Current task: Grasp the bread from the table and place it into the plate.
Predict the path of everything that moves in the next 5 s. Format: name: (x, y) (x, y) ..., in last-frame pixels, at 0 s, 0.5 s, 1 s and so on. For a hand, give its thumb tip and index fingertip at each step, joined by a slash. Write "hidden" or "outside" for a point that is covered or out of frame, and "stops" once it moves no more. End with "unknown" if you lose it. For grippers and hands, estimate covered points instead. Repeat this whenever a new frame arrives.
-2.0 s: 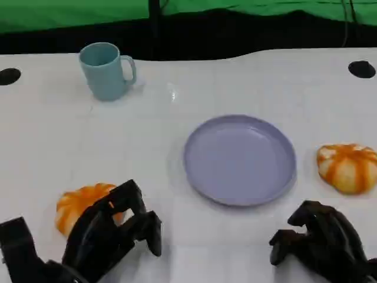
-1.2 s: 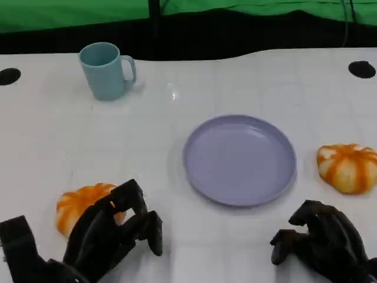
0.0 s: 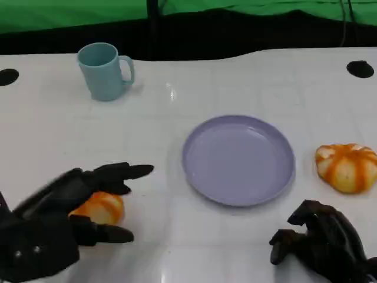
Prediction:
orange-striped round bread: (90, 212) (90, 212) (90, 212) (91, 206) (91, 198) (91, 192) (92, 187) (99, 174) (115, 158) (156, 148) (196, 137)
left black robot hand: (133, 238)/(154, 168) (107, 239)/(131, 160) (94, 236)/(121, 176) (90, 229)/(115, 183) (92, 221)/(114, 180) (101, 215)/(113, 176) (112, 212)/(114, 172) (121, 200)/(124, 160) (138, 182)/(142, 143) (174, 173)/(183, 133) (210, 163)/(223, 123)

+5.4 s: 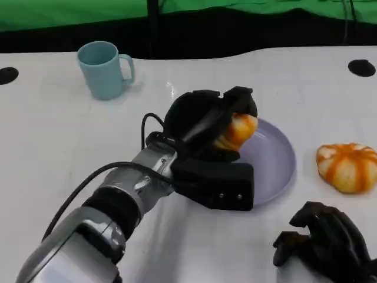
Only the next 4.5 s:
orange-striped round bread: (229, 129) (234, 143) (239, 158) (243, 170) stops
left black robot hand: (239, 156)/(256, 116) (238, 157)/(256, 113) (237, 158)/(256, 111) (234, 157)/(254, 108) (227, 164)/(247, 109) (210, 167)/(227, 128) (188, 181)/(198, 152) (169, 205)/(168, 176) (168, 231)/(154, 196) (163, 242)/(144, 204)

